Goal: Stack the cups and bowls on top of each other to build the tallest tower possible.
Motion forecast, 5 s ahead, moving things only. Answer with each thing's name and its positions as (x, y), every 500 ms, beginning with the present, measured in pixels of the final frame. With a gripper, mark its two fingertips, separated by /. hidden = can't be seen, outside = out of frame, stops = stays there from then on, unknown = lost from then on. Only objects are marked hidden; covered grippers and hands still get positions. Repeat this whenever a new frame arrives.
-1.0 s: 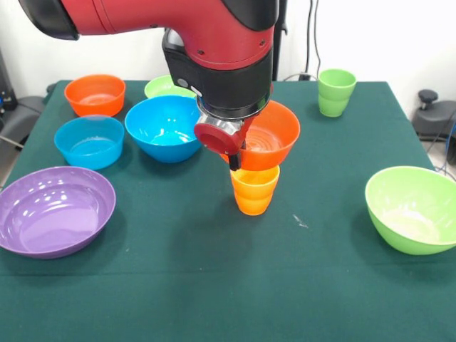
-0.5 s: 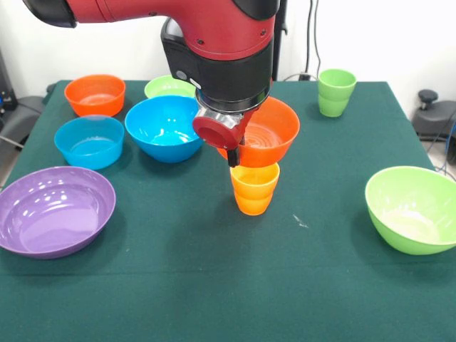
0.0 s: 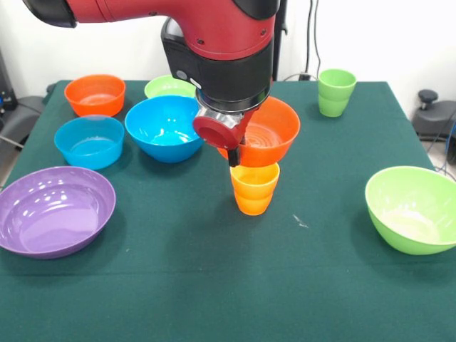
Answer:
orange plastic bowl: (258, 131) (262, 128) (262, 126) (262, 125) (263, 125) (264, 126) (259, 143) (209, 238) (178, 254) stops
gripper: (240, 157)/(240, 157) (245, 155)/(245, 155) (245, 152)/(245, 152) (245, 150)/(245, 150) (247, 150)/(247, 150) (248, 150)/(248, 150) (250, 146)/(247, 152) (255, 138)/(242, 161) (255, 138)/(241, 160) (258, 140)/(245, 163) (258, 157)/(245, 180)

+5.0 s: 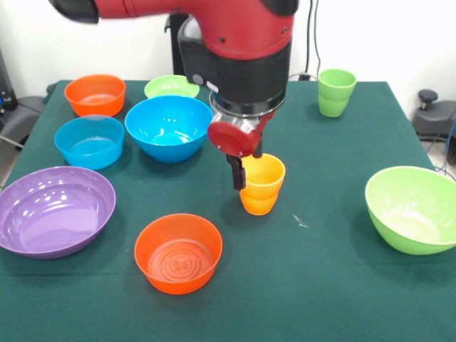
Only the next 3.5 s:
gripper: (258, 156)/(246, 179) (253, 169)/(241, 192) (283, 159)/(273, 183) (278, 121)/(266, 145) (270, 92)/(256, 116) (224, 123)/(207, 147) (217, 145)/(202, 168) (221, 122)/(206, 145)

